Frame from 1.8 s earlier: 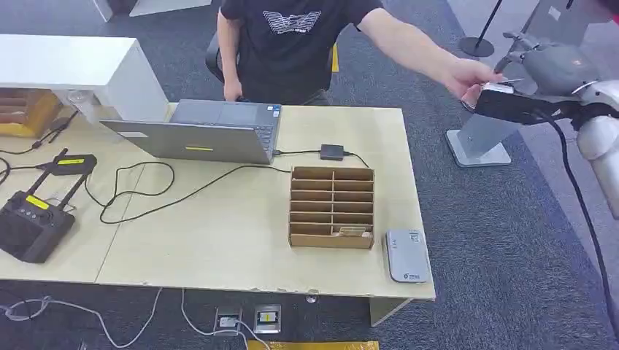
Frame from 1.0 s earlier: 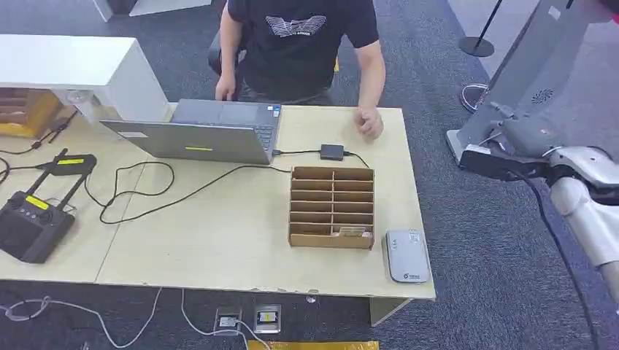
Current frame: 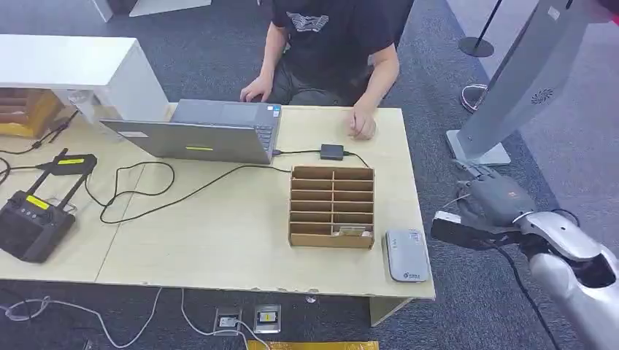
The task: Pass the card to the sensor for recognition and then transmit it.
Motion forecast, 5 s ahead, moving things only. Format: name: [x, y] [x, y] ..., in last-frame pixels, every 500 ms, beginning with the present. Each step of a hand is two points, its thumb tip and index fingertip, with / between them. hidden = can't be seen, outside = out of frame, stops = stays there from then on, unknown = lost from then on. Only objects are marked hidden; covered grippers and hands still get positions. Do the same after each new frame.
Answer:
beige printed card: [457, 200] [448, 218] [435, 234] [420, 242] [446, 203] [473, 164] [499, 125] [433, 121] [400, 125] [368, 102] [338, 120]
robot hand: [461, 201]/[458, 192] [454, 219]/[451, 211] [443, 235]/[438, 228] [425, 243]/[419, 236] [453, 204]/[448, 197] [481, 166]/[477, 158] [509, 128]/[506, 119] [443, 124]/[439, 116] [409, 126]/[402, 118] [399, 136]/[393, 99] [422, 128]/[410, 86]
human hand on the left: [264, 99]/[248, 101] [268, 97]/[253, 95] [257, 102]/[238, 101] stops
human hand on the right: [350, 126]/[354, 133] [349, 124]/[352, 132] [348, 124]/[351, 131] [351, 124]/[354, 132] [350, 124]/[353, 132] [350, 124]/[353, 132] [349, 124]/[352, 132] [376, 102]/[395, 116] [390, 115]/[406, 121] [375, 102]/[371, 105] [346, 113]/[345, 119]

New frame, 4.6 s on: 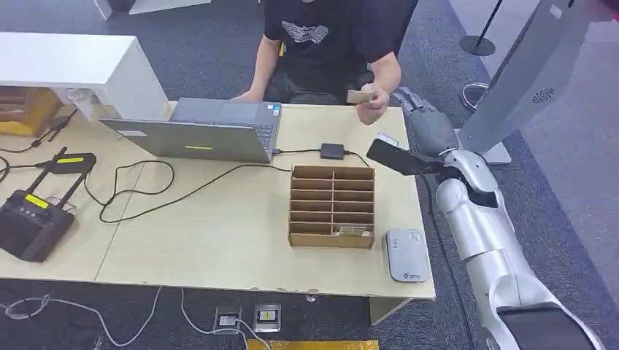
beige printed card: [361, 97] [333, 126] stops
robot hand: [399, 138]/[393, 94] [428, 126]/[414, 84] [449, 134]/[437, 91] [421, 197]/[417, 136] [416, 210]/[420, 153] [419, 216]/[430, 167] [410, 227]/[423, 177] [390, 239]/[401, 185] [375, 246]/[381, 193] [360, 255]/[361, 198] [352, 254]/[352, 198]
human hand on the left: [257, 103]/[240, 104] [256, 103]/[238, 104] [257, 103]/[240, 104] [261, 104]/[247, 106] [261, 104]/[247, 106] [261, 104]/[245, 106] [260, 104]/[244, 106] [258, 104]/[241, 105] [256, 102]/[239, 103] [253, 99]/[238, 99] [251, 81]/[239, 94]
human hand on the right: [370, 98]/[363, 101] [340, 117]/[340, 124] [329, 117]/[334, 130] [328, 4]/[332, 0] [327, 4]/[330, 0] [324, 4]/[327, 0] [310, 5]/[308, 0] [302, 4]/[297, 0] [313, 21]/[310, 22] [319, 70]/[314, 77] [324, 83]/[319, 93]

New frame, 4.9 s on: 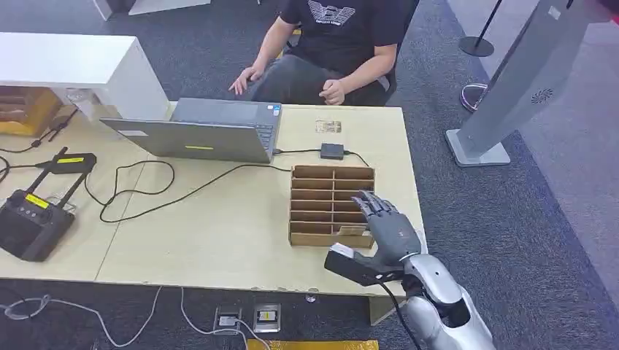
robot hand: [352, 253]/[352, 197] [350, 257]/[350, 202] [348, 259]/[348, 205] [344, 248]/[339, 224] [345, 247]/[341, 227] [347, 251]/[346, 216] [353, 247]/[353, 191] [360, 233]/[361, 174] [360, 232]/[360, 174] [354, 239]/[351, 183] [348, 248]/[341, 194]
human hand on the left: [252, 79]/[239, 93] [247, 90]/[240, 99] [234, 99]/[227, 106] [234, 103]/[227, 110] stops
human hand on the right: [325, 85]/[320, 95] [321, 77]/[315, 84] [339, 95]/[342, 107] [346, 110]/[358, 126] stops

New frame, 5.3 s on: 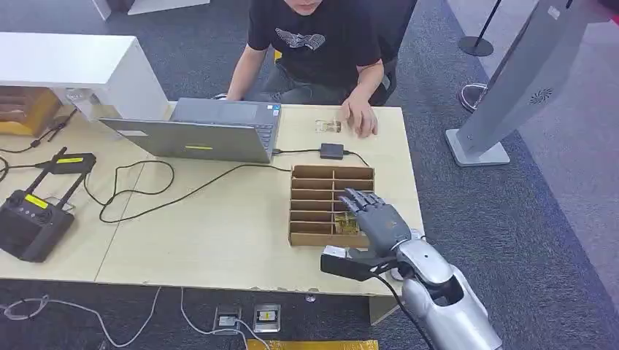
gold printed card: [346, 222] [346, 222] [346, 222] [346, 222] [346, 226] [346, 234] [346, 239] stops
brown slotted organizer: [332, 207] [332, 207] [332, 207] [332, 207] [332, 207] [333, 212] [334, 219] stops
robot hand: [348, 250]/[339, 197] [351, 251]/[341, 198] [353, 252]/[342, 199] [356, 254]/[344, 202] [357, 249]/[349, 213] [357, 238]/[353, 226] [357, 248]/[348, 215] [356, 260]/[344, 205] [355, 264]/[342, 209] [356, 260]/[345, 216] [358, 251]/[351, 225]

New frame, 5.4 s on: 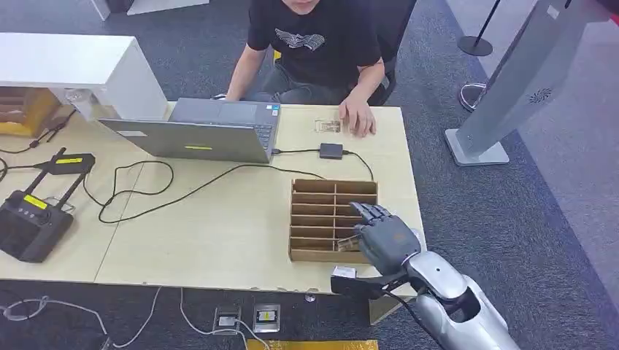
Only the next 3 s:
gold printed card: [351, 243] [351, 243] [369, 207] [375, 173] [377, 141] [370, 122] [362, 115]
robot hand: [360, 244]/[356, 233] [360, 244]/[356, 233] [378, 198]/[371, 191] [386, 162]/[378, 157] [389, 131]/[381, 128] [387, 124]/[389, 95] [383, 130]/[396, 74]
human hand on the right: [341, 116]/[352, 131] [341, 116]/[352, 131] [343, 116]/[354, 131] [352, 116]/[364, 127] [363, 115]/[376, 123] [366, 112]/[370, 118] [365, 109]/[360, 116]

